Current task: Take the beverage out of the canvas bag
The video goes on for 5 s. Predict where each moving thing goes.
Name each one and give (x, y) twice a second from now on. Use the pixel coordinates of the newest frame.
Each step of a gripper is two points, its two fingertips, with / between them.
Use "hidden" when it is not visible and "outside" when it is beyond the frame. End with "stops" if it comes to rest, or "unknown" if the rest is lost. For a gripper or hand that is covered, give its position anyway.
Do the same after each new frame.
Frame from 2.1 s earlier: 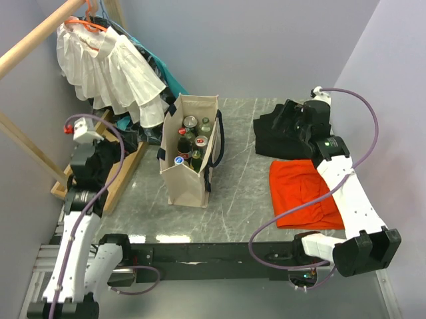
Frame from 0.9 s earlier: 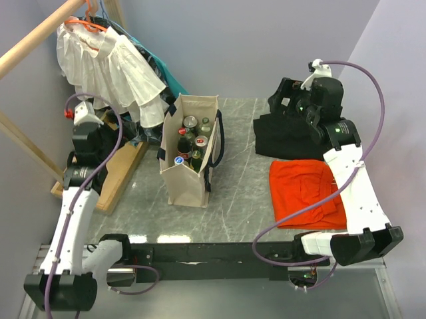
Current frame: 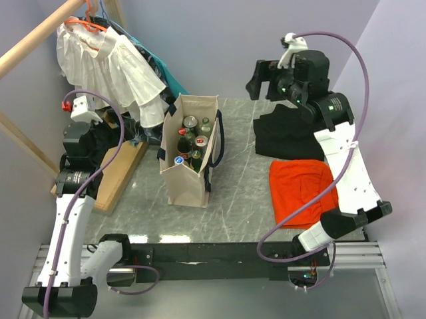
robot's left gripper: (110, 127)/(133, 120) (109, 129)/(132, 122) (111, 137)/(134, 130) (114, 145)/(136, 137) (116, 146)/(137, 137) (115, 144)/(136, 136) stops
robot's right gripper: (247, 86)/(272, 84) (218, 100)/(241, 93) (203, 112)/(224, 102) (189, 127)/(207, 116) (184, 128)/(203, 116) (179, 129)/(198, 118) (177, 133)/(194, 122) (175, 131)/(189, 122) (175, 137)/(189, 129) (175, 138)/(188, 130) (175, 140)/(187, 132)

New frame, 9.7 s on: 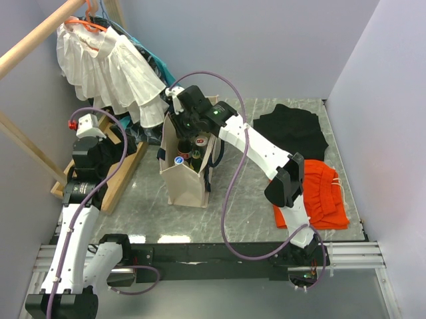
glass cola bottle with red cap: (184, 148) (184, 150) (184, 150) (184, 145) (184, 142) (185, 140) (186, 138) (189, 131) (191, 128) (195, 123) (207, 114)
robot's right gripper: (178, 137)/(184, 133) (177, 140)/(182, 135) (178, 138)/(183, 133) (176, 132)/(182, 127) (176, 129)/(182, 124) (177, 125)/(183, 120) (178, 124)/(184, 119) (181, 113)/(188, 107) (182, 109)/(188, 104) (185, 101)/(192, 96) (196, 86)/(204, 80)

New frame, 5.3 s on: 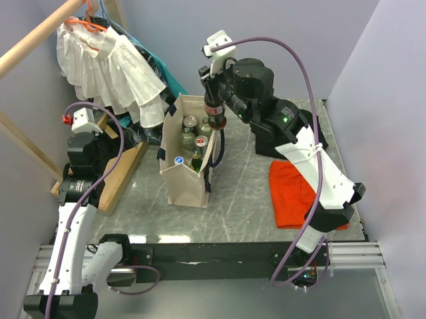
glass cola bottle with red cap: (214, 108) (240, 104) (254, 109) (249, 113) (240, 117) (235, 116) (232, 119) stops
robot's left gripper: (109, 140)/(131, 130) (114, 140)/(134, 130) (115, 139)/(136, 130) (117, 149)/(137, 140) (117, 149)/(137, 140) (116, 150)/(137, 141) (114, 151)/(135, 142) (115, 153)/(135, 143) (115, 153)/(135, 143) (115, 153)/(135, 143) (121, 153)/(140, 144)
robot's right gripper: (203, 78)/(212, 73) (239, 71)/(248, 68) (254, 78)/(262, 77) (246, 88)/(253, 87) (237, 92)/(244, 91) (234, 92)/(241, 91) (231, 97)/(237, 96) (229, 98)/(236, 97) stops

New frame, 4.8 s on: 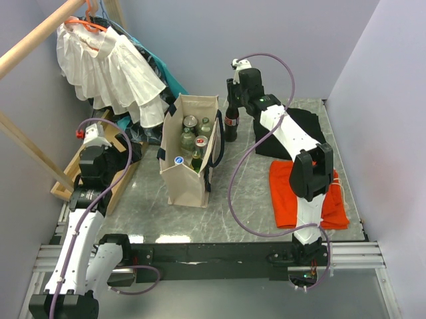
robot's left gripper: (120, 153)/(139, 144) (121, 153)/(141, 144) (121, 153)/(141, 144) (124, 144)/(143, 136) (135, 125)/(155, 122) (145, 142)/(164, 141) (146, 160)/(165, 159) (146, 165)/(164, 164) stops
robot's right gripper: (228, 99)/(234, 98) (228, 100)/(234, 99) (228, 102)/(234, 100) (225, 94)/(238, 91) (221, 86)/(244, 84) (212, 92)/(234, 87) (174, 127)/(192, 116) (180, 161)/(197, 149) (183, 177)/(200, 161) (184, 176)/(201, 161) (174, 158)/(192, 142)

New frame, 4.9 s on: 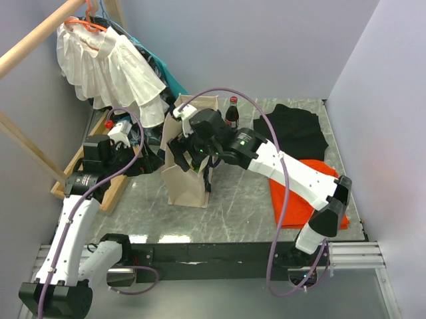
robot's right gripper: (176, 161)/(194, 145) (177, 156)/(195, 142) (176, 168)/(193, 152) (177, 173)/(194, 156) (172, 172)/(189, 156) (169, 172)/(185, 157) (171, 169)/(184, 157) (175, 166)/(181, 161) (176, 166)/(181, 161) (174, 161)/(180, 155) (172, 156)/(178, 150)

